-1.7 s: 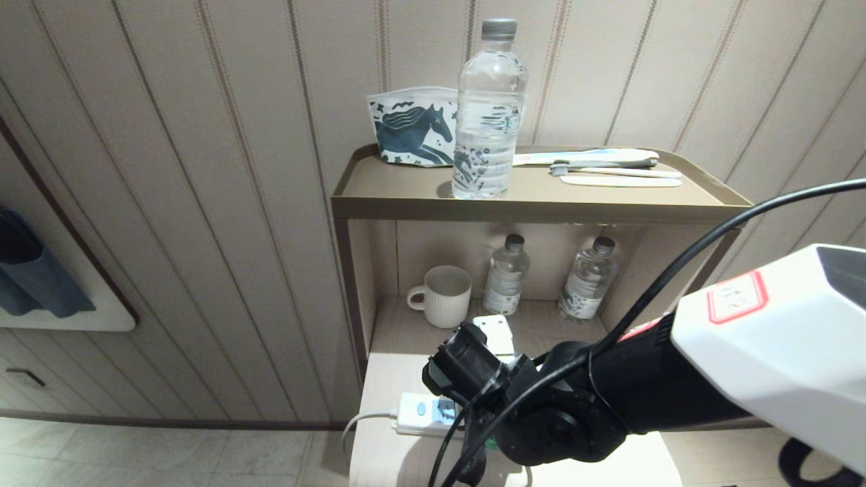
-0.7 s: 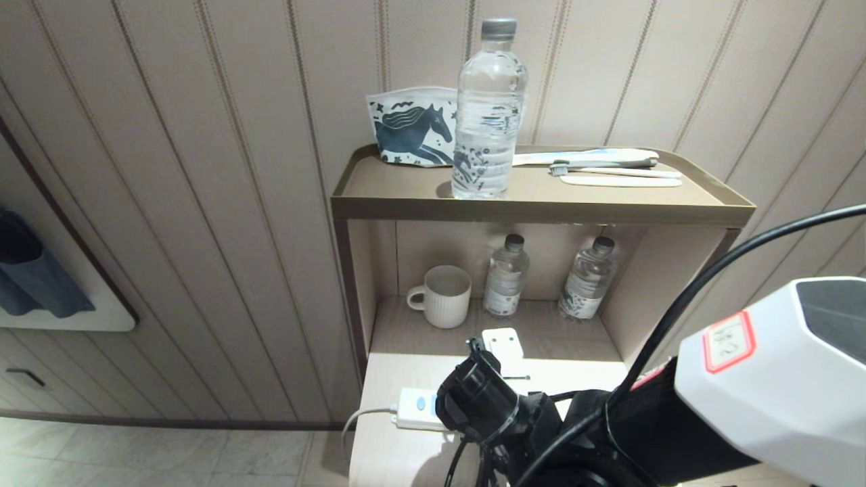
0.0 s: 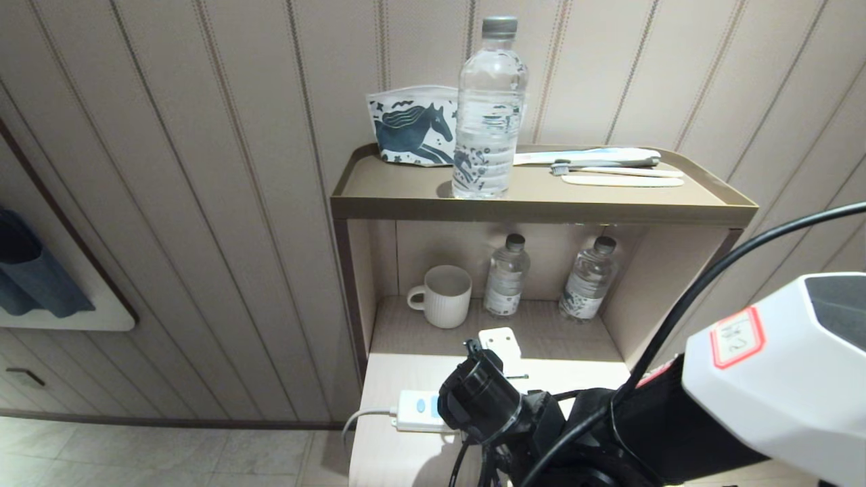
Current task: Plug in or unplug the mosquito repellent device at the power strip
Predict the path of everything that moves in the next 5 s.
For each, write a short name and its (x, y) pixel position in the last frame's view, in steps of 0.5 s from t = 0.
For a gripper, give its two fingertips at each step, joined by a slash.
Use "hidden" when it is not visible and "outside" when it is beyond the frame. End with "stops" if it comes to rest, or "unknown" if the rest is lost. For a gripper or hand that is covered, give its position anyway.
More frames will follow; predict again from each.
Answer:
robot's right gripper: (476, 417)/(510, 412) (466, 414)/(520, 407) (463, 391)/(528, 381) (516, 372)/(558, 364) (700, 349)/(703, 349) outside outside outside outside stops

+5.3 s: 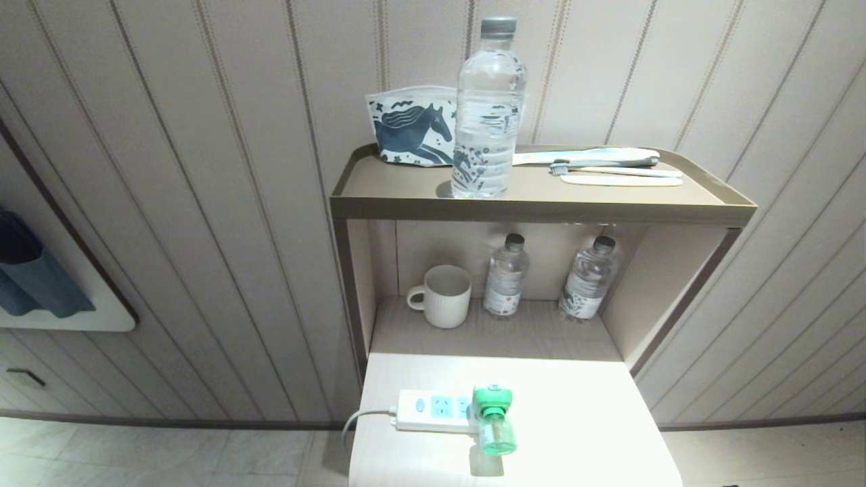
robot's right gripper: outside outside outside outside outside outside outside outside outside (663, 340)/(666, 340) (574, 355)/(578, 354)

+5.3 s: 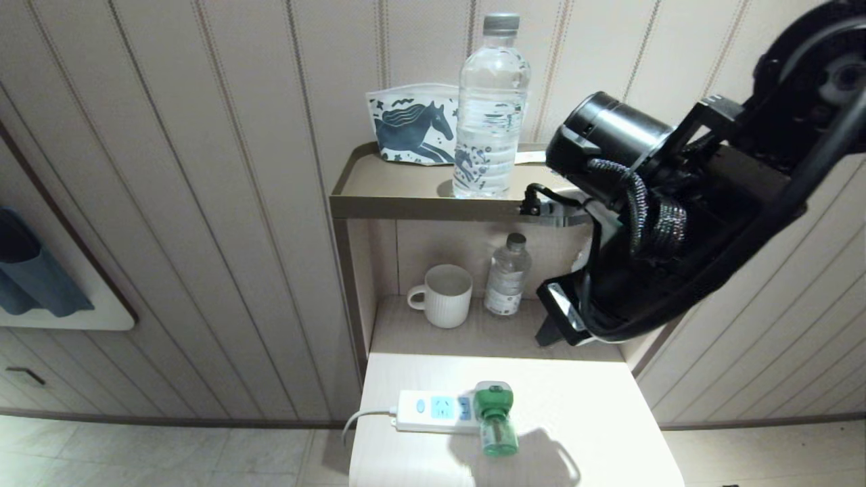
robot's right gripper: (542, 357)/(573, 346) (508, 395)/(567, 369) (481, 414)/(545, 385) (466, 426)/(531, 398) (470, 418)/(534, 395) (465, 416)/(533, 401) (462, 417)/(523, 405) (478, 417)/(513, 410) (479, 419)/(514, 411) (480, 417)/(515, 409) (478, 410)/(514, 403)

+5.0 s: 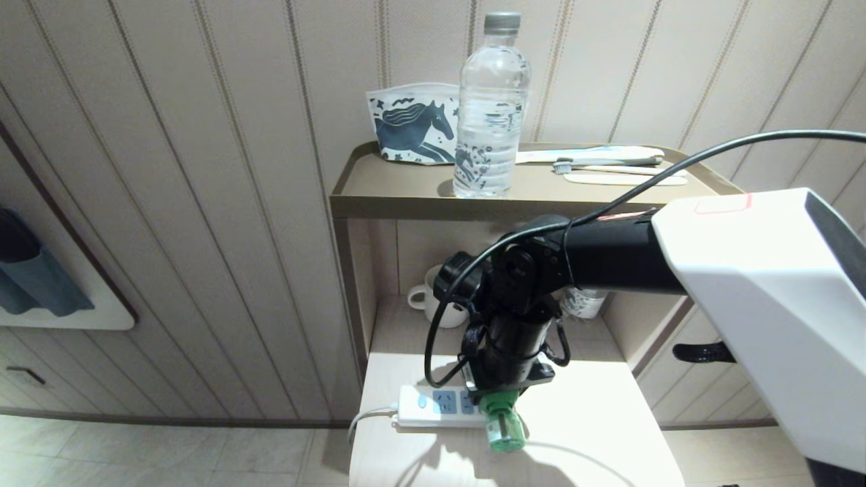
green mosquito repellent device: (501, 415) (493, 414) (482, 417) (473, 423) (467, 428) (464, 428) (459, 423) stops
white power strip: (455, 407) (447, 406) (438, 407) (428, 415) (420, 420) (417, 420) (412, 416) stops
robot's left gripper: outside (241, 348)/(241, 348) (309, 378)/(310, 378) (339, 390)/(340, 390) (350, 396)/(351, 396) (356, 395)/(356, 395) (364, 400)/(365, 400) (371, 400)/(372, 400) (378, 414)/(380, 414) (378, 416)/(379, 416) (384, 428)/(386, 428)
robot's right gripper: (478, 410)/(514, 403) (469, 409)/(504, 401) (459, 412)/(494, 403) (450, 421)/(485, 411) (443, 424)/(478, 413) (441, 422)/(476, 411) (435, 420)/(469, 409) stops

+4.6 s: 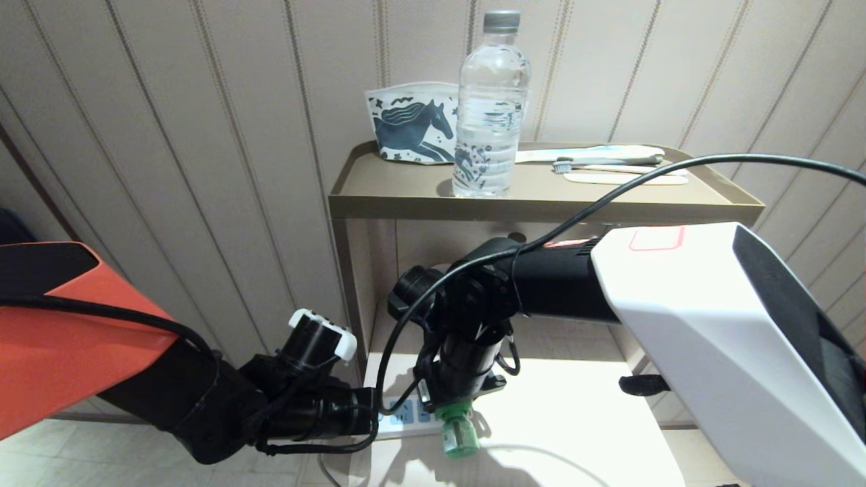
green mosquito repellent device: (457, 422) (457, 422) (457, 422) (457, 423) (458, 416) (459, 416) (460, 418) (461, 416) (458, 413) (445, 405) (451, 409)
robot's left gripper: (379, 417)/(380, 417) (385, 427)/(386, 427) (387, 421)/(388, 421) (384, 414)/(386, 414) (384, 418)/(386, 418) (385, 426)/(387, 426) (392, 439)/(393, 439) (393, 449)/(395, 449) stops
robot's right gripper: (433, 419)/(467, 408) (433, 418)/(467, 407) (433, 418)/(467, 407) (433, 419)/(467, 408) (433, 411)/(468, 400) (431, 408)/(466, 397) (430, 407)/(465, 396) (428, 405)/(463, 394) (427, 403)/(462, 392) (415, 399)/(450, 388) (420, 399)/(455, 387)

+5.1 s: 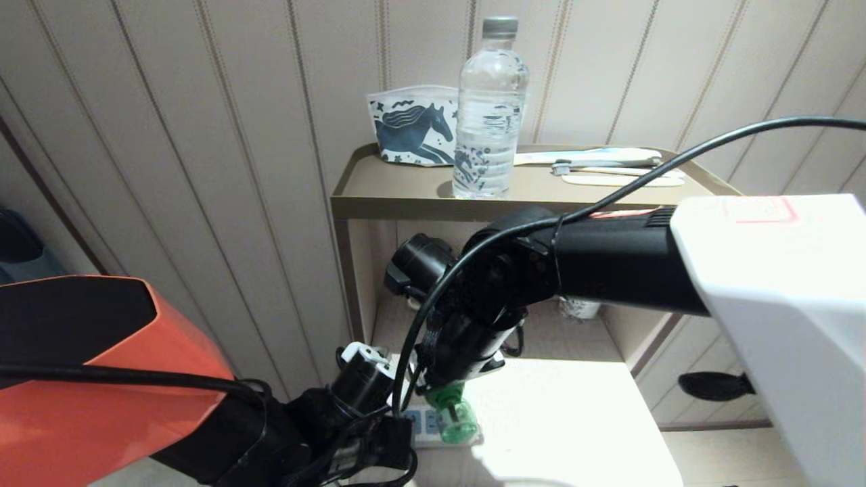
green mosquito repellent device: (452, 410) (496, 398) (528, 419) (543, 425) (552, 423) (548, 407) hidden hidden (509, 357) (492, 349) (487, 356)
robot's left gripper: (392, 451)/(393, 451) (379, 402)/(381, 402) (367, 373)/(369, 373) (352, 353)/(353, 353) (335, 361)/(336, 361) (313, 367)/(314, 367) (308, 367)/(309, 367) (306, 371)/(307, 371) (302, 366)/(304, 366) stops
robot's right gripper: (424, 396)/(459, 384) (463, 384)/(500, 372) (491, 401)/(530, 388) (511, 409)/(549, 398) (516, 398)/(553, 387) (518, 359)/(556, 351) (525, 353)/(563, 347) (519, 358)/(554, 353) (484, 346)/(517, 340) (465, 337)/(498, 332) (466, 342)/(498, 337)

